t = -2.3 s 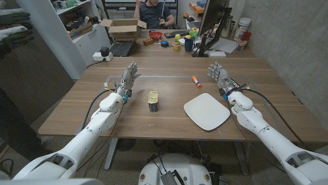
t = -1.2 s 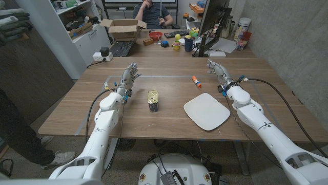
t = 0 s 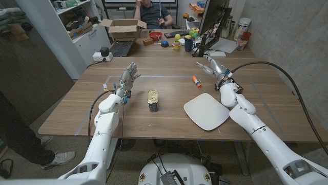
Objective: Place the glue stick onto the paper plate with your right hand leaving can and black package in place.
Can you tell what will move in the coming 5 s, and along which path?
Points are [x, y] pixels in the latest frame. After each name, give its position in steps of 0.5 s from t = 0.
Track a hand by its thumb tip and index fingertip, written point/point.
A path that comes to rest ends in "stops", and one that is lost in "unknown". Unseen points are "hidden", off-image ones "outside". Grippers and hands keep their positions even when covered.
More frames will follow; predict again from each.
right robot hand: [196, 63]/[204, 55] [194, 64]/[203, 55] [192, 65]/[202, 55] [191, 68]/[201, 57] [190, 72]/[200, 61] [191, 74]/[200, 65] [192, 77]/[199, 69] [193, 79]/[200, 72] [194, 81]/[199, 75] [194, 82]/[199, 77] [195, 83]/[199, 79]

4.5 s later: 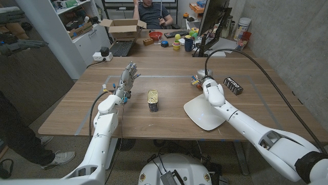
orange glue stick: [197, 82] [197, 83] [197, 82] [195, 82] [194, 81] [193, 80] [193, 79] [193, 78] [195, 73] [198, 72] [202, 73]
right robot hand: [194, 82]/[199, 77] [195, 83]/[199, 79] [194, 83]/[198, 79] [194, 83]/[197, 79] [193, 82]/[196, 78] [192, 81]/[195, 77] [192, 81]/[195, 76] [193, 79]/[195, 75] [194, 75]/[197, 70] [198, 74]/[201, 69] [202, 75]/[206, 70]

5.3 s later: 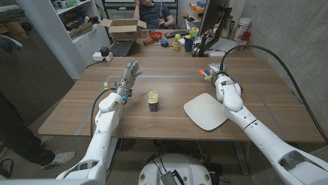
orange glue stick: [205, 75] [209, 80] [212, 84] [214, 89] [214, 94] [213, 98] [209, 101] [206, 104] [203, 107] stops
left robot hand: [142, 72]/[133, 59] [143, 71]/[133, 59] [142, 70]/[133, 58] [141, 69]/[130, 56] [139, 67]/[129, 54] [137, 66]/[126, 53] stops
right robot hand: [204, 77]/[209, 72] [208, 81]/[213, 77] [211, 86]/[216, 82] [212, 91]/[217, 87] [213, 96]/[218, 92] [211, 99]/[216, 95] [208, 102]/[213, 98] [205, 105]/[210, 101] [202, 108]/[207, 104] stops

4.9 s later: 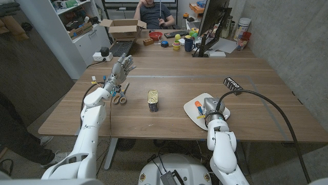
right robot hand: [200, 110]/[205, 106] [200, 110]/[205, 107] [200, 110]/[205, 107] [200, 110]/[206, 106] [200, 109]/[206, 104] [199, 108]/[207, 103] [199, 106]/[207, 100] [198, 103]/[207, 97] [196, 99]/[207, 93] [195, 96]/[208, 89] [194, 92]/[208, 84]

